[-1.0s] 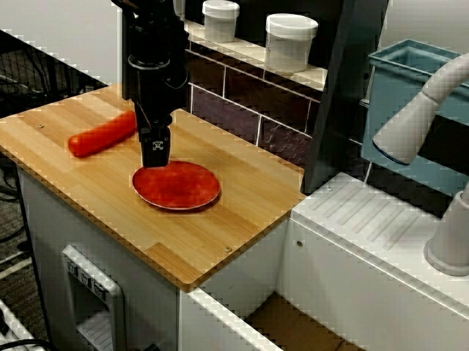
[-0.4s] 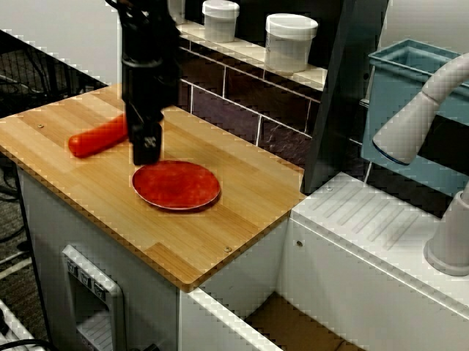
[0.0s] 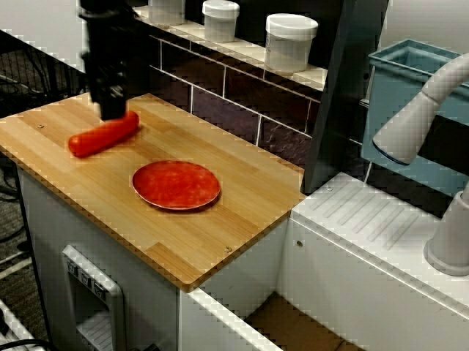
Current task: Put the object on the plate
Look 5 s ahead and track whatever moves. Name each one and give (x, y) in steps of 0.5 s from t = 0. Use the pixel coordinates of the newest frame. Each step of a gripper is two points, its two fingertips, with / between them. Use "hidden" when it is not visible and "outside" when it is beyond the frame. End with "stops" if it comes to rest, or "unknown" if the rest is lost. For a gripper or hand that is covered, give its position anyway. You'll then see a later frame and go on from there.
red toy sausage: (104, 134) (104, 134) (104, 134) (104, 134) (103, 134) (102, 133) (100, 133) (102, 119) (113, 95) (132, 71) (148, 99)
black robot gripper: (112, 118)/(102, 99) (117, 132)/(90, 118) (124, 134)/(93, 121) (117, 124)/(88, 112) (111, 124)/(84, 112) (107, 139)/(82, 125) (103, 154)/(81, 139) (104, 139)/(83, 126) (114, 115)/(92, 102) (132, 92)/(110, 80) (145, 124)/(125, 110)

